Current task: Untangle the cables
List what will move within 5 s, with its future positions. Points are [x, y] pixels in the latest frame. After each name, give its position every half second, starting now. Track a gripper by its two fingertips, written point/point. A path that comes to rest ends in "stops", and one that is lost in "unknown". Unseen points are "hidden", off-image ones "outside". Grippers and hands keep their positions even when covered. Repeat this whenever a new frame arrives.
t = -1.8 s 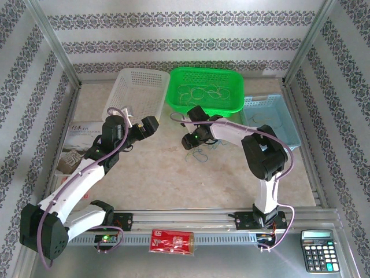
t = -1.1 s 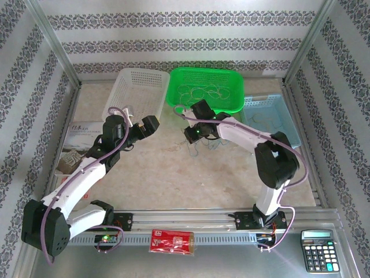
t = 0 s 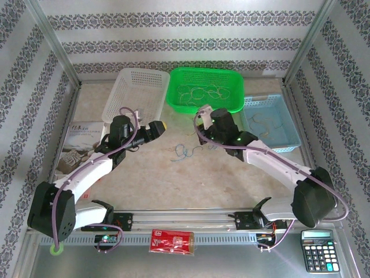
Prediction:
robot's left gripper: [155, 131]/[165, 126] [171, 129]/[177, 126] [179, 130]/[183, 128] [183, 131]/[183, 130] [179, 124]/[180, 124] [180, 124]/[184, 124] [187, 131]/[192, 131] [190, 131]/[194, 131] [193, 127]/[194, 127] [185, 128]/[186, 128] [182, 129]/[183, 129]
robot's right gripper: [197, 127]/[197, 127] [195, 127]/[195, 127] [194, 127]/[194, 127] [194, 127]/[194, 127] [200, 133]/[200, 133] [199, 136]/[200, 136] [196, 135]/[196, 134] [195, 134]/[195, 134] [193, 135]/[193, 135] [197, 135]/[197, 135] [197, 135]/[197, 135]

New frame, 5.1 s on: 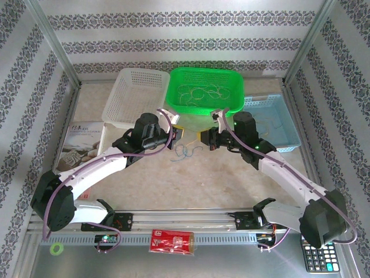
yellow cable: [190, 138] [181, 136] [177, 134] [179, 133] [179, 133] [180, 132] [189, 124] [221, 113] [257, 118] [270, 125] [269, 128]
robot's left gripper: [182, 129]/[182, 129] [172, 127]/[172, 127] [174, 127]/[174, 127] [176, 126]/[176, 126] [176, 126]/[177, 126] [176, 126]/[177, 126] [181, 128]/[182, 129] [181, 135]/[184, 137] [176, 131]/[184, 136] [172, 128]/[185, 134] [167, 128]/[184, 133]
robot's right gripper: [198, 134]/[198, 134] [209, 131]/[209, 131] [196, 133]/[204, 130] [184, 131]/[191, 129] [188, 129]/[195, 128] [180, 132]/[187, 131] [190, 125]/[190, 125] [225, 107]/[225, 107] [275, 111]/[275, 111] [276, 118]/[283, 128] [252, 110]/[260, 118]

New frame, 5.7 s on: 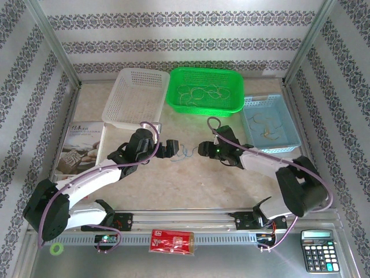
blue cable: [185, 152] [185, 152] [185, 152] [181, 147] [178, 141] [172, 134] [158, 122] [144, 109] [150, 106] [151, 112] [147, 115]
blue cable: [220, 140] hidden hidden hidden hidden [220, 140] [220, 140] [220, 140] [220, 140] [218, 140] [214, 135]
robot's left gripper: [159, 141]/[177, 143] [159, 141]/[176, 143] [159, 141]/[176, 143] [162, 133]/[180, 139] [174, 118]/[190, 128] [184, 122]/[185, 122] [166, 98]/[166, 98] [142, 79]/[142, 79] [133, 89]/[150, 89] [131, 86]/[149, 86] [121, 99]/[141, 99]
robot's right gripper: [200, 149]/[210, 151] [197, 145]/[205, 147] [199, 146]/[199, 146] [194, 122]/[195, 122] [187, 115]/[187, 115] [181, 114]/[186, 114] [203, 123]/[211, 125] [218, 133]/[229, 137] [221, 137]/[231, 140] [225, 136]/[225, 136] [223, 129]/[223, 129]

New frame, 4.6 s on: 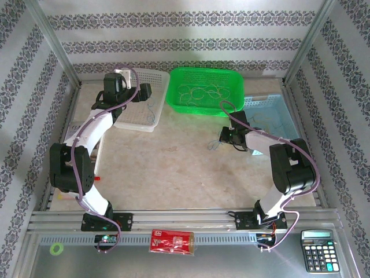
blue cable: [150, 114] [147, 115] [145, 115] [145, 114] [143, 115] [142, 115] [143, 115] [145, 114] [150, 100] [145, 111] [143, 117]
blue cable: [218, 140] [213, 134] [207, 126] [198, 135] [189, 154] [188, 155] [189, 155] stops
robot's left gripper: [129, 88]/[147, 87] [120, 103]/[140, 105] [127, 107]/[145, 105] [133, 111]/[141, 98] [132, 109]/[141, 97] [131, 108]/[141, 97] [133, 108]/[142, 96] [134, 108]/[144, 96] [126, 96]/[136, 84] [121, 96]/[132, 85] [120, 103]/[131, 93]
robot's right gripper: [225, 136]/[225, 136] [221, 127]/[221, 127] [214, 119]/[214, 119] [204, 114]/[204, 114] [191, 143]/[192, 143] [168, 121]/[179, 119] [147, 112]/[155, 110] [142, 101]/[142, 101] [150, 96]/[150, 96] [137, 100]/[147, 99] [141, 105]/[154, 101]

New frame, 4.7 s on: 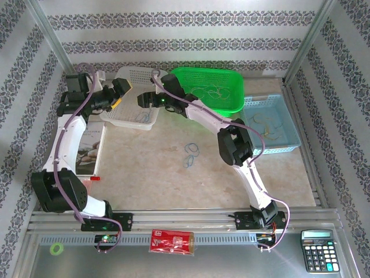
blue cable: [191, 155] [191, 155] [191, 154] [188, 148] [185, 143] [184, 140] [183, 138] [169, 120] [151, 97] [145, 98] [141, 105]
robot's left gripper: [121, 98]/[131, 87] [122, 110]/[133, 100] [145, 124]/[158, 119] [153, 130]/[166, 124] [166, 130]/[176, 126] [173, 127]/[181, 124] [179, 125]/[179, 124] [160, 93]/[160, 93] [135, 52]/[135, 52] [131, 60]/[131, 60] [123, 84]/[138, 79]
robot's right gripper: [138, 100]/[150, 99] [161, 114]/[174, 110] [189, 144]/[201, 142] [196, 145]/[196, 144] [190, 132]/[190, 132] [187, 130]/[187, 130] [186, 128]/[186, 128] [187, 138]/[189, 138] [191, 127]/[199, 128] [212, 126]/[221, 128] [222, 130]/[237, 133]

